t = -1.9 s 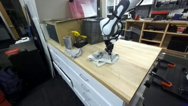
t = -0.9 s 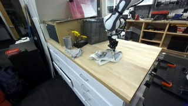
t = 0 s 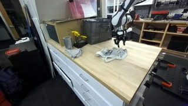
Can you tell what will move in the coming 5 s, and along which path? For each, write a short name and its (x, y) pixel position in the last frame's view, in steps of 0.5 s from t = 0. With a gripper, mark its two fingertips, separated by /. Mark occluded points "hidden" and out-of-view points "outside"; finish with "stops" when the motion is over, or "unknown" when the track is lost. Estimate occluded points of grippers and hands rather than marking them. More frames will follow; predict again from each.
white patterned towel: (112, 54) (112, 54) (112, 54) (112, 54) (112, 54) (112, 54) (113, 54) (115, 52) (119, 50) (121, 48) (122, 49)
gripper: (124, 45)/(119, 47) (122, 46)/(115, 48) (124, 47)/(118, 50) (124, 49)/(119, 52) (123, 51)/(122, 51) (122, 51)/(122, 51) (123, 47)/(123, 47) (130, 39)/(130, 39) (136, 38)/(136, 38) (134, 33)/(134, 33) (135, 26)/(134, 26)

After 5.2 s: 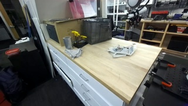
white patterned towel: (123, 51) (123, 51) (123, 51) (123, 51) (123, 51) (123, 51) (123, 51) (117, 50) (112, 54) stops
gripper: (137, 27)/(134, 28) (132, 34)/(125, 37) (121, 43)/(115, 46) (116, 46)/(113, 50) (113, 48)/(112, 52) (114, 51)/(113, 53) (113, 50)/(113, 51) (109, 45)/(109, 45) (104, 46)/(103, 47) (113, 44)/(110, 47) (125, 45)/(121, 47)

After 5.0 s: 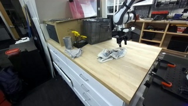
white patterned towel: (112, 54) (112, 55) (112, 55) (113, 54) (116, 53) (120, 48) (126, 41) (124, 37) (124, 30) (124, 26) (122, 28)
gripper: (125, 45)/(121, 47) (127, 47)/(121, 49) (125, 48)/(120, 50) (125, 49)/(122, 50) (123, 48)/(123, 48) (126, 38)/(126, 38) (130, 29)/(130, 29) (126, 24)/(126, 24) (128, 11)/(128, 11) (129, 2)/(129, 2) (123, 3)/(123, 3)

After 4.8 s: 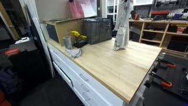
white patterned towel: (123, 26) (120, 30) (120, 32) (122, 30) (128, 31) (131, 34) (130, 41) (130, 47) (130, 49) stops
gripper: (126, 1)/(126, 1) (122, 10)/(122, 10) (122, 12)/(121, 12) (125, 7)/(125, 7) (138, 6)/(138, 6) (144, 5)/(143, 5) (147, 4)/(140, 5) (135, 5)/(125, 6) (128, 19)/(121, 20) (129, 22)/(121, 23) (129, 36)/(121, 37)

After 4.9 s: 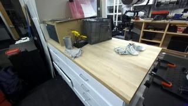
white patterned towel: (130, 49) (130, 49) (130, 49) (130, 49) (130, 49) (128, 50) (118, 50) (108, 52) (108, 57) stops
gripper: (129, 34)/(121, 35) (125, 42)/(118, 43) (123, 45)/(116, 46) (122, 47)/(116, 49) (120, 49)/(118, 50) (119, 50)/(118, 50) (111, 49)/(110, 49) (96, 37)/(95, 37) (102, 36)/(97, 34) (116, 36)/(109, 35) (123, 40)/(115, 40)

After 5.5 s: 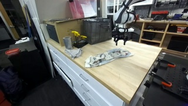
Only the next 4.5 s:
white patterned towel: (108, 57) (108, 57) (108, 57) (108, 57) (108, 57) (108, 56) (109, 54) stops
gripper: (124, 45)/(117, 46) (124, 46)/(117, 47) (123, 47)/(117, 47) (123, 49)/(118, 50) (120, 49)/(119, 49) (118, 46)/(117, 46) (118, 41)/(117, 42) (122, 42)/(117, 43) (125, 44)/(118, 45) (131, 47)/(123, 48)

